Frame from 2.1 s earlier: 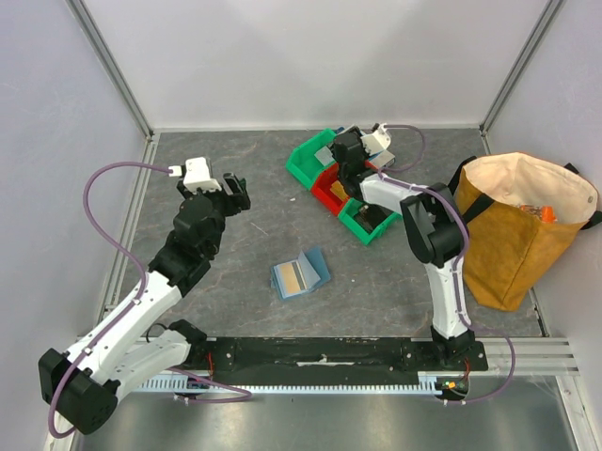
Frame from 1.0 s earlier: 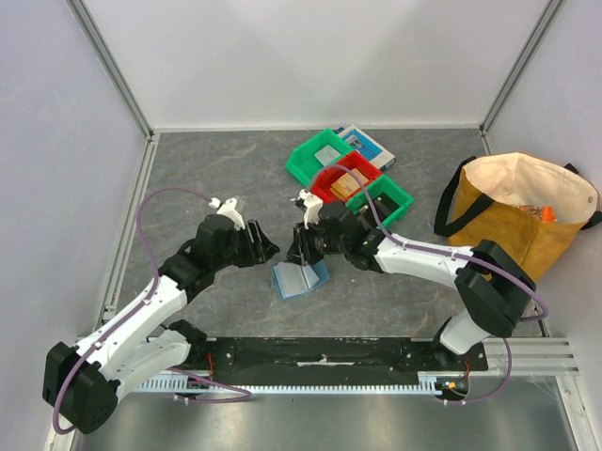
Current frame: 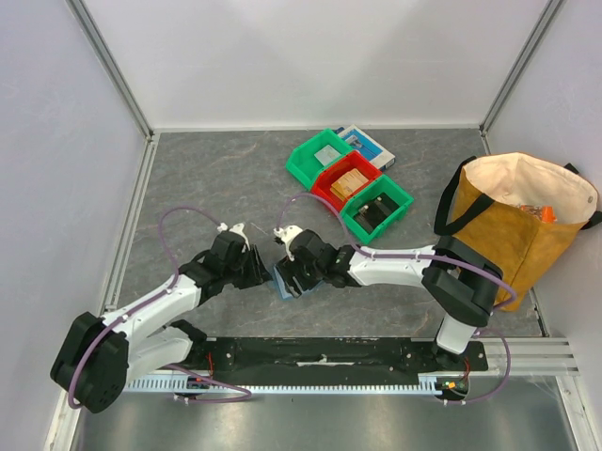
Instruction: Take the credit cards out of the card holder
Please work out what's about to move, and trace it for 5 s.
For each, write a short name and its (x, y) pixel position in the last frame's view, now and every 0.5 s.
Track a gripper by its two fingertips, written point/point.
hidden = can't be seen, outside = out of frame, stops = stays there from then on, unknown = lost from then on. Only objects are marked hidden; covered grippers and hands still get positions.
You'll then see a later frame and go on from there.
blue card holder: (301, 274) (301, 274) (302, 274) (302, 274) (303, 274) (304, 274) (308, 274) (312, 272) (315, 268) stops
gold credit card: hidden hidden (293, 276) (293, 276) (294, 276) (295, 276) (299, 276) (303, 275) (307, 274) stops
robot's left gripper: (263, 279)/(270, 277) (262, 281)/(262, 281) (255, 281)/(263, 279) (269, 254)/(286, 248) (280, 275)/(296, 268) (284, 276)/(299, 269) (289, 275)/(302, 269) (296, 272)/(308, 267) (307, 265)/(318, 260) (319, 265)/(331, 260) (326, 264)/(339, 260)
robot's right gripper: (288, 288)/(304, 274) (293, 283)/(304, 274) (302, 274)/(303, 274) (302, 275)/(303, 275) (302, 275)/(303, 275) (303, 275)/(304, 274) (305, 275)/(307, 274) (303, 275)/(310, 272) (314, 266)/(328, 261) (334, 253)/(342, 251) (335, 263)/(337, 262)

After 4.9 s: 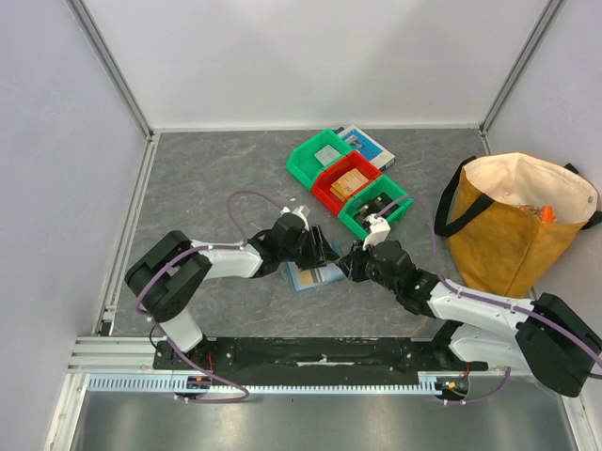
robot's left gripper: (327, 263)/(339, 259) (324, 262)/(337, 257) (322, 261)/(334, 256) (303, 261)/(319, 255) (292, 268)/(309, 262) stops

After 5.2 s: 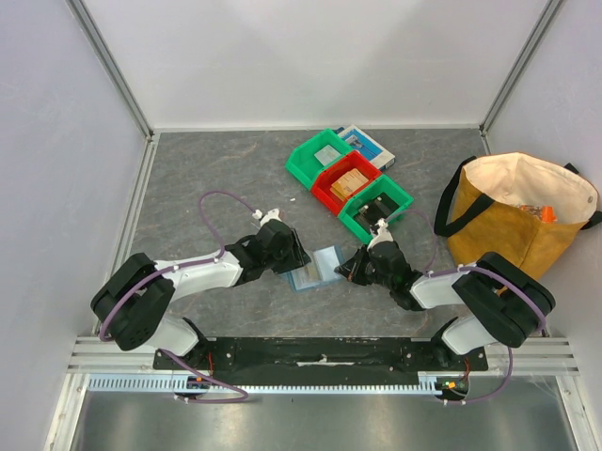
robot's right gripper: (336, 270)/(336, 270) (335, 270)/(335, 270) (334, 270)/(334, 270) (334, 270)/(334, 270) (333, 271)/(333, 271) (329, 271)/(333, 271) (320, 275)/(338, 269) (321, 275)/(329, 271) (331, 270)/(331, 270) (326, 269)/(326, 269) (325, 269)/(325, 269)

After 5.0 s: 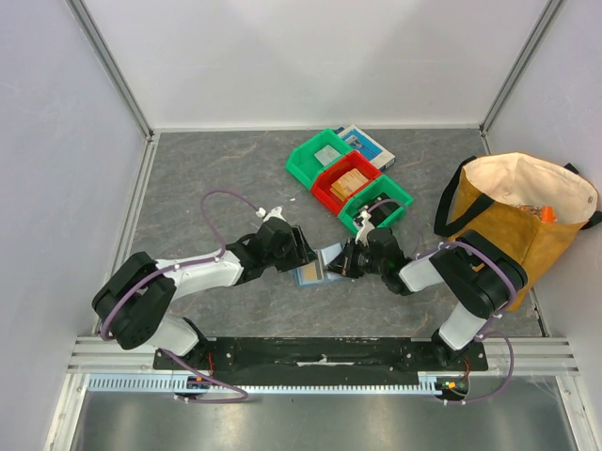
blue card holder: (320, 265) (320, 265) (320, 265) (320, 265) (320, 265) (320, 265) (320, 265) (327, 266) (333, 268) stops
gold credit card: (311, 270) (311, 270) (311, 270) (311, 270) (311, 270) (313, 269) (317, 268) (326, 267) (333, 268) (341, 269) (346, 270)
robot's left gripper: (301, 262)/(316, 257) (301, 263)/(316, 258) (303, 263)/(318, 258) (310, 260)/(325, 255) (298, 259)/(315, 254) (299, 261)/(315, 256) (312, 260)/(325, 257) (321, 261)/(334, 258) (326, 265)/(338, 262) (345, 264)/(357, 262) (342, 266)/(354, 264)
robot's right gripper: (325, 269)/(325, 269) (325, 269)/(325, 269) (325, 270)/(325, 270) (324, 270)/(324, 270) (324, 270)/(324, 270) (324, 270)/(324, 270) (323, 270)/(323, 270) (322, 271)/(325, 271) (341, 269)/(347, 268) (365, 256)/(367, 256) (355, 268)/(355, 268)

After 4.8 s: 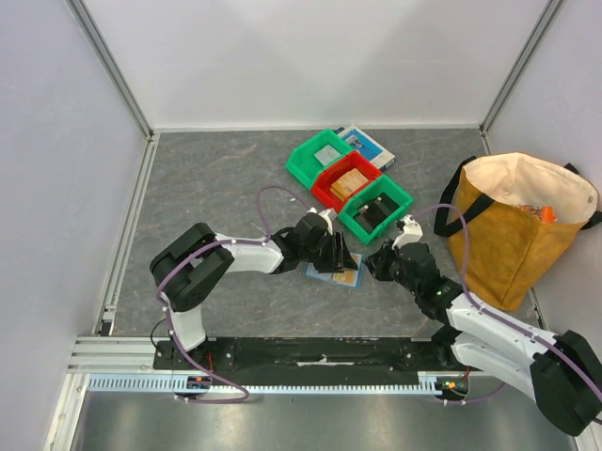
gold credit card: (346, 270) (344, 269) (336, 267) (333, 267) (332, 267) (330, 266) (330, 266) (318, 265) (314, 258) stops
robot's left gripper: (345, 270)/(357, 268) (341, 258)/(353, 256) (318, 273)/(330, 270) (309, 274)/(321, 271) (317, 257)/(329, 254) (323, 263)/(329, 262) (323, 263)/(323, 263) (311, 261)/(311, 261) (308, 251)/(308, 251) (308, 255)/(308, 255) (306, 257)/(306, 257)
robot's right gripper: (363, 260)/(364, 260) (352, 274)/(352, 274) (345, 275)/(345, 275) (342, 274)/(342, 274) (341, 273)/(341, 273) (340, 273)/(340, 273) (340, 273)/(340, 273) (341, 273)/(341, 273) (333, 247)/(349, 237) (325, 259)/(330, 243) (317, 259)/(317, 259)

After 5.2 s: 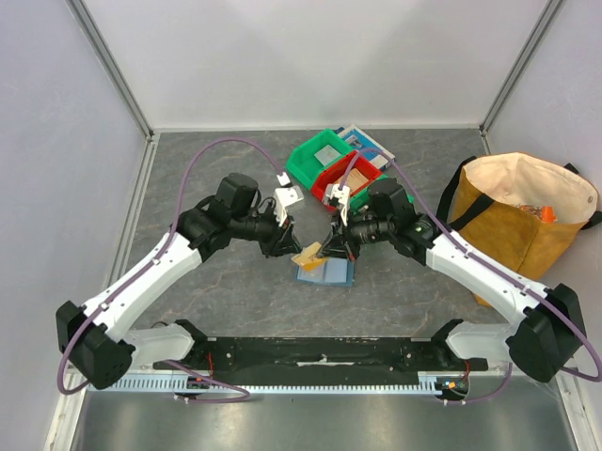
blue card holder: (325, 266) (325, 266) (325, 266) (325, 266) (325, 266) (325, 266) (325, 266) (325, 266) (325, 266) (322, 273) (314, 282)
gold credit card: (309, 256) (343, 202) (346, 175) (347, 180) (347, 183) (345, 187) (344, 188) stops
robot's left gripper: (299, 245)/(301, 249) (218, 195)/(250, 201) (195, 195)/(229, 193) (196, 193)/(230, 192) (213, 196)/(245, 197) (247, 217)/(274, 221) (248, 218)/(274, 221) (268, 237)/(292, 238) (285, 256)/(307, 257) (284, 272)/(284, 272) (276, 281)/(276, 281)
robot's right gripper: (318, 254)/(318, 254) (347, 199)/(347, 199) (346, 172)/(346, 172) (347, 175)/(349, 176) (348, 168)/(366, 178) (332, 170)/(345, 172) (345, 178)/(353, 180) (338, 182)/(347, 184) (326, 251)/(334, 252) (325, 269)/(332, 270) (315, 274)/(322, 275)

